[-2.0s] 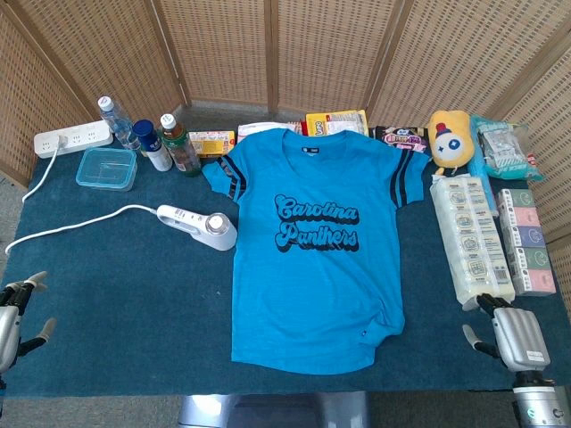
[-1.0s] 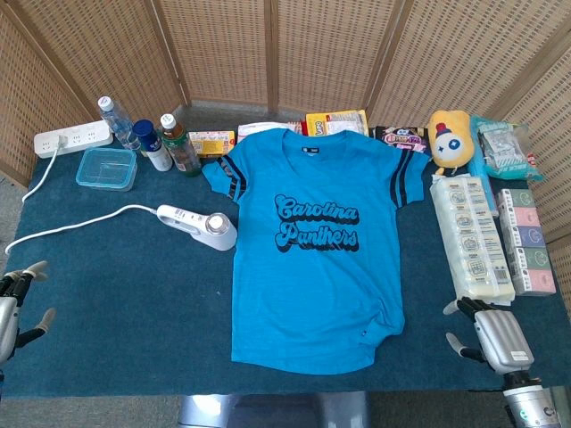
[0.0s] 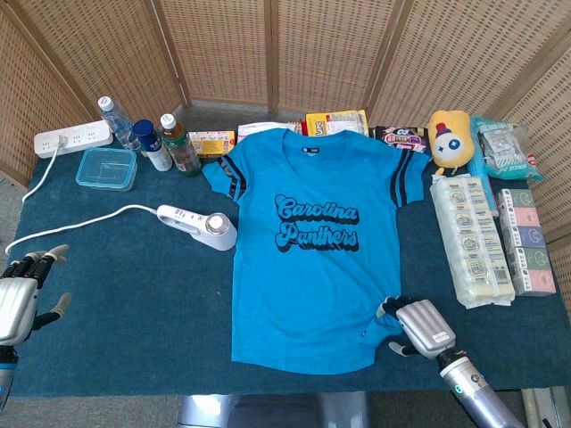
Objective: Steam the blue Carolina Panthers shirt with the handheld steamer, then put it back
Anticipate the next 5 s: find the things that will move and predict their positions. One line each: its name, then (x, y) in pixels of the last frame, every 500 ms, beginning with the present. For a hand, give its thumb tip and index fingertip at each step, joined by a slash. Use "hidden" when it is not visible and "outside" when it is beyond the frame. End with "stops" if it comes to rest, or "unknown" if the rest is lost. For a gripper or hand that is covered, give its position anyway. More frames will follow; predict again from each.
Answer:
left robot hand: (69, 294)/(68, 247) (64, 296)/(62, 249) (62, 298)/(59, 251) (59, 300)/(57, 253) (56, 301)/(53, 254) (68, 295)/(69, 249) (87, 274)/(96, 229) (119, 247)/(133, 208) (152, 229)/(167, 192) (182, 226)/(199, 191) (192, 226)/(212, 192)
right robot hand: (390, 344)/(378, 316) (386, 343)/(375, 317) (385, 342)/(374, 318) (386, 340)/(376, 318) (379, 333)/(372, 320) (374, 330)/(369, 321) (373, 328)/(369, 319) (374, 325)/(371, 315) (375, 323)/(371, 313) (377, 319)/(374, 310) (380, 317)/(378, 309)

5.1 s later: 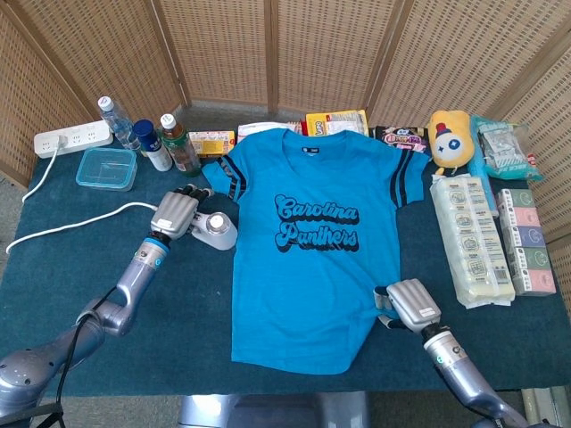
white handheld steamer: (202, 226) (201, 231) (198, 235) (197, 239) (214, 242) (244, 254) (272, 268) (291, 286) (284, 282) (268, 273) (272, 279)
left robot hand: (194, 226)/(213, 193) (193, 233)/(206, 215) (184, 237)/(196, 220) (181, 239)/(193, 222) (198, 243)/(206, 225) (229, 253)/(240, 237) (258, 267)/(270, 252) (277, 282)/(290, 268) (271, 278)/(285, 264) (256, 269)/(270, 255) (260, 275)/(274, 261)

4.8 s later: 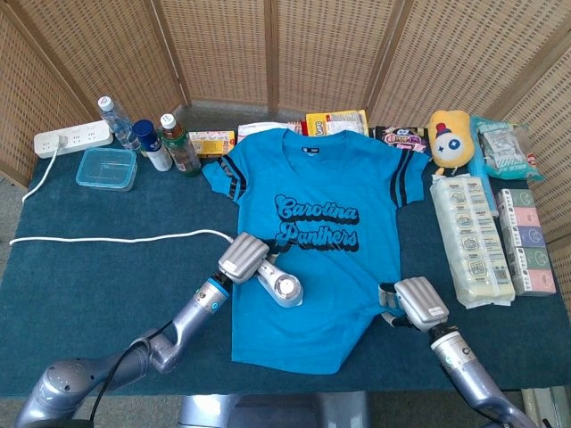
white handheld steamer: (271, 277) (275, 282) (263, 275) (264, 280) (268, 279) (268, 264) (265, 251) (263, 246) (277, 251) (292, 263) (298, 273)
left robot hand: (259, 273)/(273, 259) (262, 278)/(277, 265) (251, 271)/(264, 257) (251, 276)/(265, 262) (256, 275)/(270, 261) (255, 261)/(269, 246) (252, 250)/(265, 235) (250, 244)/(263, 228) (263, 250)/(277, 234) (279, 261)/(293, 246) (285, 271)/(299, 256)

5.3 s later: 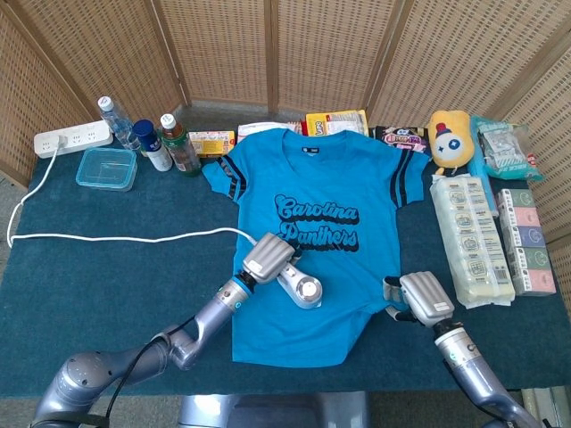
white handheld steamer: (292, 278) (269, 283) (262, 292) (257, 307) (233, 283) (202, 248) (190, 231) stops
left robot hand: (279, 275)/(294, 260) (258, 279)/(272, 265) (251, 287)/(265, 274) (246, 300)/(261, 288) (220, 276)/(234, 264) (187, 245)/(198, 230) (174, 230)/(185, 214) (176, 233)/(186, 215) (177, 234)/(188, 202) (177, 235)/(190, 185) (174, 237)/(188, 181)
right robot hand: (387, 308)/(385, 299) (381, 309)/(379, 301) (378, 310)/(375, 302) (375, 312)/(372, 303) (374, 312)/(371, 303) (375, 311)/(373, 302) (377, 308)/(375, 299) stops

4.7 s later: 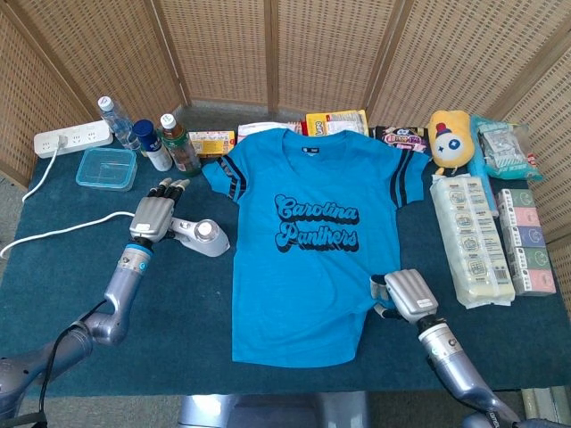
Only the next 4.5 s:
left robot hand: (176, 235)/(189, 181) (172, 238)/(187, 181) (163, 238)/(178, 183) (167, 238)/(179, 185) (152, 253)/(165, 201) (126, 273)/(135, 218) (92, 291)/(95, 232) (79, 297)/(74, 238) (74, 313)/(65, 253) (76, 326)/(66, 267)
right robot hand: (375, 306)/(373, 297) (374, 306)/(372, 298) (374, 308)/(372, 299) (375, 308)/(373, 300) (384, 313)/(373, 288) (395, 317)/(379, 275) (409, 317)/(394, 262) (426, 312)/(420, 254) (446, 305)/(451, 254) (457, 312)/(465, 265)

